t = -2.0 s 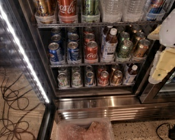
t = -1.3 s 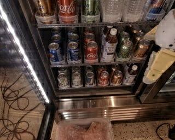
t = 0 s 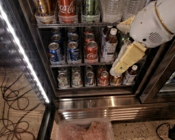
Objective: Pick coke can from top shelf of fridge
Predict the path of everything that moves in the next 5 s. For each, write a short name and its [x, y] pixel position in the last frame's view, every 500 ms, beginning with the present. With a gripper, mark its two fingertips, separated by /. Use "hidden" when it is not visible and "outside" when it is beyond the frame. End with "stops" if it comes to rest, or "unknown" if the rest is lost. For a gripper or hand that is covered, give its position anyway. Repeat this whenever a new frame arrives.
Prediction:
robot gripper with yellow fingers: [112, 73]/[118, 27] [103, 75]/[113, 28] [75, 82]/[97, 34] [67, 79]/[92, 32] [62, 79]/[89, 30] [54, 80]/[85, 30] [50, 77]/[84, 27] [51, 71]/[87, 30] [44, 65]/[83, 30] [43, 58]/[85, 23] [43, 57]/[84, 22]

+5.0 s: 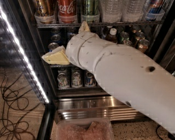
robot gripper with yellow fingers: [43, 57]/[84, 22] [46, 53]/[91, 23] [39, 48]/[85, 21] [30, 43]/[77, 15] [30, 37]/[78, 8] [30, 32]/[78, 2] [29, 28]/[79, 0] [30, 20]/[80, 0] [31, 14]/[80, 0] [31, 10]/[78, 0] [34, 6]/[76, 0]

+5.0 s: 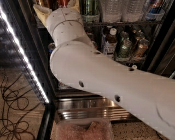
robot gripper with yellow fingers: [34, 6]/[76, 0] [38, 9]/[78, 0] [42, 10]/[78, 0] [44, 8]/[78, 0] [43, 6]/[75, 0] [46, 5]/[75, 0] [46, 4]/[75, 0] [48, 4]/[76, 0] [51, 4]/[77, 0] [51, 3]/[76, 0] [54, 1]/[74, 0]

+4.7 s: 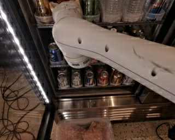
red Coca-Cola can: [67, 9] hidden hidden hidden hidden hidden hidden [67, 5] [66, 3] [61, 2] [56, 13]
robot gripper with yellow fingers: [51, 2]/[76, 0] [55, 1]/[73, 0] [56, 0]/[72, 0] [57, 0]/[73, 0] [57, 0]/[73, 0] [57, 0]/[73, 0] [57, 0]/[73, 0] [57, 0]/[72, 0] [56, 0]/[72, 0] outside outside

